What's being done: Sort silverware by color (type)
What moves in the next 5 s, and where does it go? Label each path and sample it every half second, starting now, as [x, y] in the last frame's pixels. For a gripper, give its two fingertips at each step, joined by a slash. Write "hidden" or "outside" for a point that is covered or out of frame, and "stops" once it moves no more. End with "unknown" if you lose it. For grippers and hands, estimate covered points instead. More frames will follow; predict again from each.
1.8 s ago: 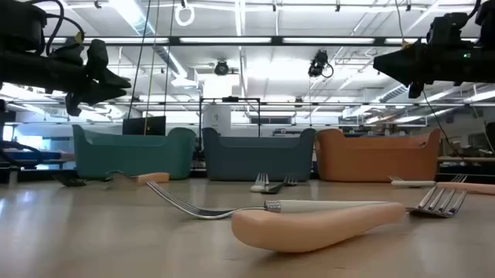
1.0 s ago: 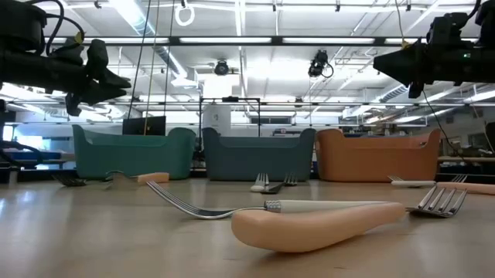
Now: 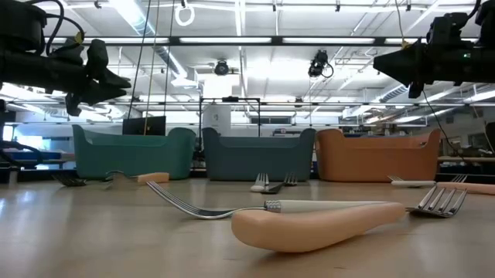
robot's left gripper: [126, 93]/[131, 86] [126, 93]/[131, 86] [126, 93]/[131, 86] [126, 93]/[131, 86] [126, 93]/[131, 86] [126, 93]/[131, 86] [126, 85]/[130, 76] [126, 85]/[130, 76] [124, 85]/[128, 76] [116, 88]/[121, 79] [118, 31]/[120, 20]
robot's right gripper: [374, 61]/[373, 66] [374, 61]/[373, 66] [374, 61]/[373, 66] [374, 61]/[373, 66] [374, 58]/[374, 63] [382, 37]/[381, 44] [407, 12]/[406, 19] [405, 14]/[405, 21] [406, 19]/[406, 25] [402, 40]/[403, 47] [410, 3]/[410, 10]

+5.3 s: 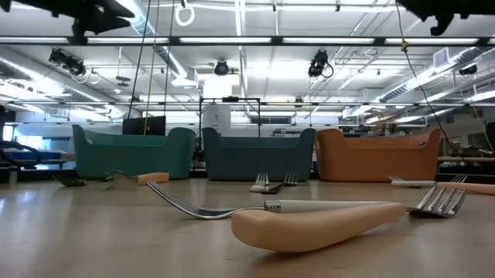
white-handled fork: [429, 183] [429, 183] [429, 183] [429, 183] [429, 183] [429, 183] [429, 183] [429, 183] [429, 183] [434, 183] [444, 183]
robot's left gripper: [134, 26]/[139, 19] [162, 21]/[167, 14] [163, 17]/[168, 11] [163, 21]/[168, 15] [162, 25]/[167, 19] [162, 26]/[167, 20] [162, 26]/[167, 20] [161, 32]/[166, 26] stops
robot's right gripper: outside/[393, 2] [380, 51]/[382, 53] [387, 83]/[386, 86] [408, 116]/[406, 119] [412, 139]/[408, 140] [417, 148]/[410, 149] [405, 163]/[398, 163] [408, 173]/[400, 173] [411, 178]/[403, 178] [406, 179]/[398, 178] [414, 189]/[405, 187]

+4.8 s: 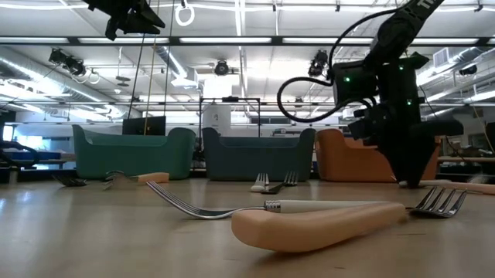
white-handled fork: [441, 183] [449, 183] [444, 169] [395, 173] [346, 177] [306, 181] stops
peach-handled fork: [452, 186] [452, 186] [462, 187] stops
robot's right gripper: [414, 188]/[405, 187] [415, 188]/[409, 187] [402, 162]/[398, 162] [306, 90]/[306, 92] [282, 72]/[283, 73] [307, 115]/[306, 120] [311, 152]/[311, 153] [312, 161]/[313, 161] [314, 174]/[315, 174] [317, 175]/[317, 175] [326, 182]/[326, 181]

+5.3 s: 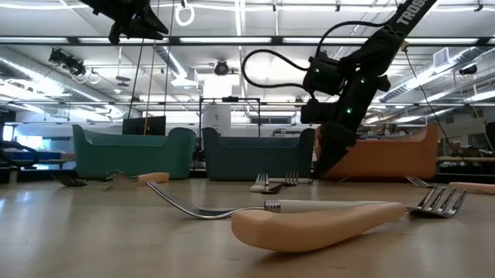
white-handled fork: [306, 181] [306, 181] [308, 180] [315, 178] [315, 178] [316, 178] [321, 163] [314, 125] [282, 90] hidden hidden
robot's right gripper: [316, 176]/[316, 175] [314, 184]/[315, 183] [326, 189]/[326, 189] [329, 150]/[329, 150] [323, 168]/[324, 169] [326, 183]/[328, 183] [338, 182]/[338, 182] [322, 108]/[322, 108] [281, 96]/[281, 96] [271, 108]/[272, 108] [275, 96]/[277, 97]

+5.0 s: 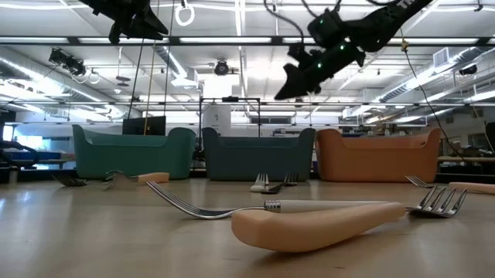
peach-handled fork: [138, 179] [138, 179] [138, 179] [138, 179] [138, 179] [141, 172] [157, 135] [163, 101] hidden hidden hidden
robot's left gripper: [164, 39]/[169, 33] [170, 54]/[176, 47] [156, 87]/[165, 79] [136, 126]/[149, 121] [123, 172]/[139, 171] [121, 190]/[130, 191] [145, 149]/[146, 148] [162, 92]/[163, 92] [138, 105]/[139, 105] [132, 130]/[132, 131] [133, 131]/[133, 134]
robot's right gripper: [275, 96]/[277, 97] [289, 58]/[292, 59] [304, 51]/[308, 51] [307, 56]/[311, 57] [307, 57]/[310, 56] [307, 57]/[311, 57] [307, 58]/[311, 57] [307, 58]/[311, 58] [305, 59]/[309, 59] [301, 57]/[305, 57] [293, 49]/[296, 50]

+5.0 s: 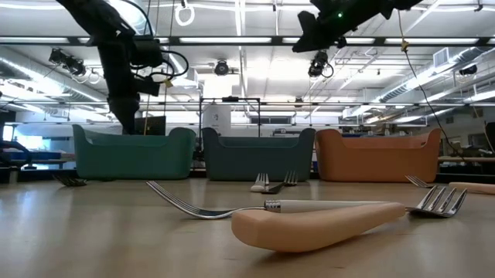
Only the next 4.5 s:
dark metal fork: hidden hidden hidden hidden hidden hidden hidden hidden [424, 100] [388, 87]
robot's left gripper: [133, 131]/[133, 134] [154, 106]/[155, 108] [179, 58]/[182, 59] [180, 56]/[182, 57] [181, 55]/[184, 56] [183, 53]/[186, 54] stops
robot's right gripper: [293, 49]/[296, 50] [328, 66]/[330, 69] [441, 79]/[445, 85] outside outside outside outside outside outside [376, 85]/[376, 86]

